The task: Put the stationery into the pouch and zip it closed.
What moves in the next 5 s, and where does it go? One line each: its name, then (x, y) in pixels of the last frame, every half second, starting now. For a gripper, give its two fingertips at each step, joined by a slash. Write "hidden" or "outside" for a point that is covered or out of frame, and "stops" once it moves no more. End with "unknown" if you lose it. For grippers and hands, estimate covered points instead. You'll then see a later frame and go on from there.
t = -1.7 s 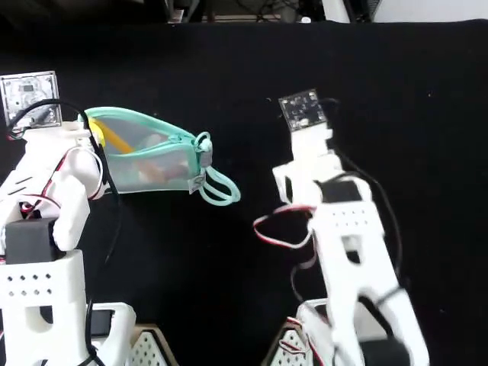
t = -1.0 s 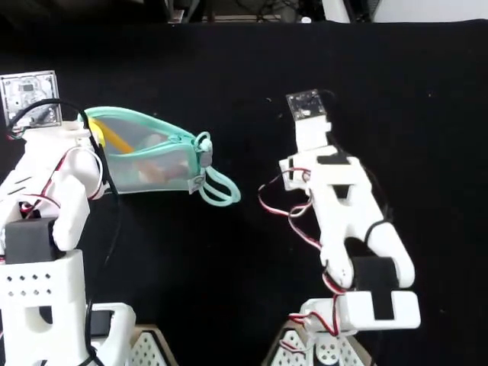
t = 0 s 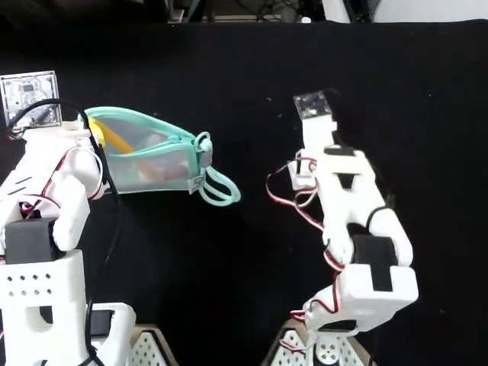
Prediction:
white eraser with printed sleeve: hidden hidden hidden (315, 242) (307, 246) hidden hidden (297, 238) (248, 147) (194, 108) (148, 107)
right gripper: (314, 191)/(332, 185) (314, 206)/(332, 201) (314, 222)/(331, 216) (309, 241)/(325, 235) (300, 245)/(316, 238) (307, 233)/(323, 226) (299, 235)/(314, 228) (291, 237)/(305, 230) (230, 139)/(250, 127) (172, 96)/(192, 82) (130, 96)/(148, 81)

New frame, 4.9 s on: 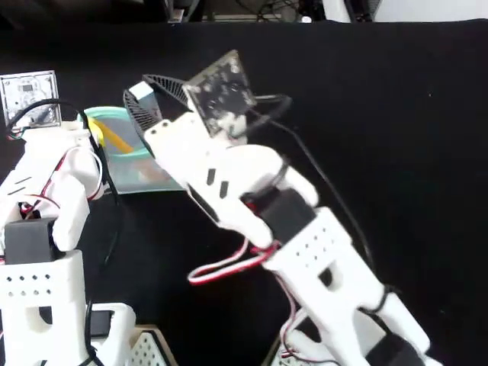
white eraser with printed sleeve: (148, 103) (150, 121) (153, 139) (153, 152) (152, 155) (151, 159) (153, 161) (155, 158) (156, 158) (155, 160) (153, 161)
left gripper: (82, 124)/(90, 121) (82, 124)/(90, 121) (82, 124)/(90, 121) (82, 124)/(90, 121) (81, 124)/(89, 121) (83, 125)/(91, 122) (88, 126)/(96, 125) (87, 127)/(95, 126) (84, 129)/(92, 128) (75, 136)/(81, 133) (43, 145)/(66, 134)
right gripper: (126, 91)/(143, 76) (146, 117)/(165, 102) (166, 142)/(187, 127) (177, 160)/(199, 144) (175, 164)/(198, 146) (178, 172)/(198, 153) (199, 181)/(207, 165) (208, 169)/(217, 159) (216, 151)/(226, 142) (225, 128)/(235, 119) (222, 125)/(232, 117)

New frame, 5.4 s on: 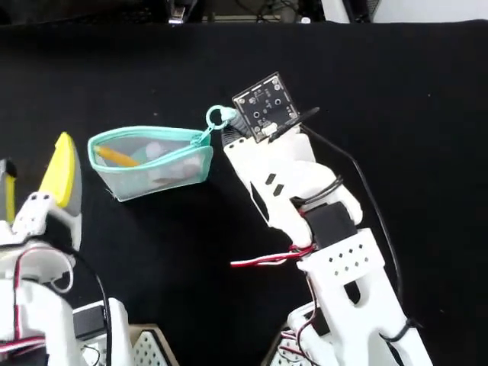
mint-green mesh zipper pouch: (149, 162) (152, 162) (169, 175) (164, 153) (212, 143) (199, 154) (197, 162) (205, 173) (202, 167) (179, 183) (176, 189)
white eraser with printed sleeve: (156, 163) (159, 163) (169, 172) (169, 148) (210, 141) (194, 148) (196, 158) (210, 174) (210, 177) (187, 197) (185, 201)
left gripper: (8, 159)/(65, 132) (40, 150)/(85, 127) (79, 147)/(126, 133) (73, 151)/(118, 136) (74, 157)/(118, 141) stops
right gripper: (226, 124)/(236, 115) (228, 124)/(237, 115) (218, 118)/(228, 110) (201, 99)/(211, 90) (207, 82)/(218, 73) (206, 88)/(216, 79) (204, 88)/(215, 79) (202, 106)/(212, 97) (207, 90)/(218, 81) (197, 114)/(207, 105) (191, 119)/(201, 110)

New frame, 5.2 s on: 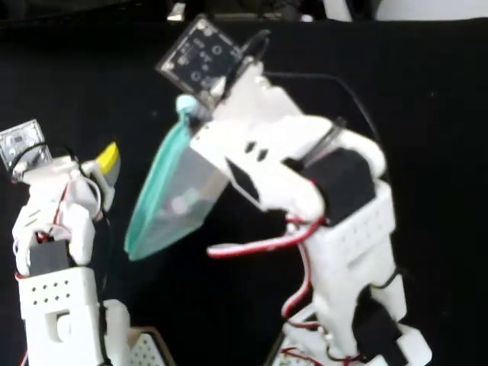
mint-green mesh zipper pouch: (178, 188) (177, 189) (177, 192) (177, 195) (176, 195) (173, 192) (170, 189) (168, 187) (168, 196) (186, 207) (188, 206)
white eraser with printed sleeve: (188, 199) (186, 201) (185, 204) (184, 207) (183, 208) (181, 205) (179, 203) (178, 201) (175, 209) hidden hidden
left gripper: (72, 157)/(115, 142) (37, 149)/(88, 135) (62, 159)/(117, 154) (87, 169)/(145, 173) (102, 173)/(162, 182) (101, 169)/(161, 178) (100, 164)/(159, 174) (100, 161)/(159, 174) (90, 173)/(153, 188) (117, 193)/(176, 219) (137, 196)/(177, 215)
right gripper: (190, 116)/(200, 107) (189, 117)/(199, 108) (190, 122)/(199, 113) (190, 127)/(200, 119) (190, 134)/(199, 125) (187, 141)/(196, 133) (185, 149)/(194, 140) (186, 159)/(194, 150) (192, 173)/(200, 163) (202, 185)/(210, 175) (203, 185)/(210, 176)

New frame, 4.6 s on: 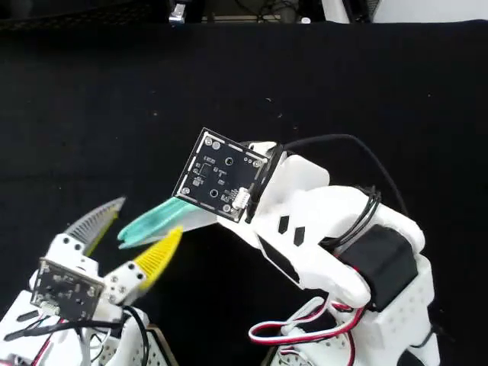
mint-green mesh zipper pouch: (191, 210) (188, 204) (185, 199) (183, 199) (184, 195) (189, 188) (188, 188) (144, 186) (100, 185) (76, 180) (130, 164)
white eraser with printed sleeve: hidden hidden (181, 216) (183, 215) (184, 212) (185, 206) (185, 206) (145, 200) (106, 195) (82, 188) (118, 175)
left gripper: (125, 197)/(182, 226) (140, 195)/(176, 213) (156, 193)/(170, 200) (161, 191)/(170, 196) (162, 191)/(171, 196) (162, 192)/(172, 198) (162, 193)/(171, 200) (118, 182)/(127, 188) (73, 171)/(84, 175) (55, 163)/(66, 166) (137, 166)/(151, 169)
right gripper: (204, 187)/(212, 177) (202, 185)/(210, 175) (200, 183)/(208, 173) (211, 159)/(220, 150) (239, 115)/(248, 107) (279, 94)/(289, 87) (278, 95)/(287, 88) (294, 118)/(313, 112) (311, 142)/(338, 135) (322, 168)/(354, 163) (314, 210)/(334, 207)

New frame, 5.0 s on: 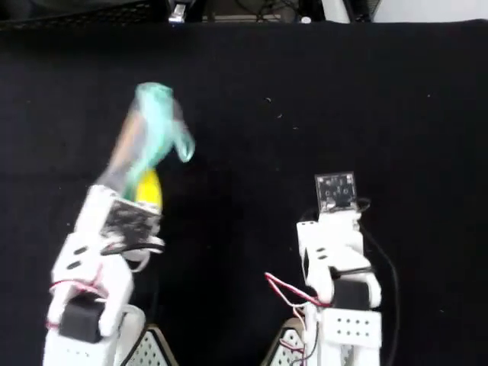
mint-green mesh zipper pouch: (130, 164) (133, 202) (146, 210) (160, 197) (179, 216) (197, 236) (204, 244) stops
white eraser with printed sleeve: (118, 175) (118, 201) (126, 206) hidden hidden (185, 223) stops
left gripper: (137, 166)/(151, 169) (177, 178)/(186, 188) (194, 194)/(213, 200) (179, 165)/(228, 172) (144, 180)/(195, 184) (109, 196)/(163, 197) (91, 210)/(133, 209) (84, 223)/(105, 221) (81, 231)/(90, 228) (84, 230)/(93, 228) (87, 229)/(96, 227)
right gripper: (314, 210)/(334, 207) (314, 213)/(333, 210) (314, 213)/(333, 210) (314, 213)/(333, 210) (309, 215)/(328, 211) (305, 216)/(322, 212) (302, 220)/(317, 216) (300, 225)/(312, 221) (306, 229)/(316, 226) (322, 230)/(333, 229) (339, 231)/(349, 233)

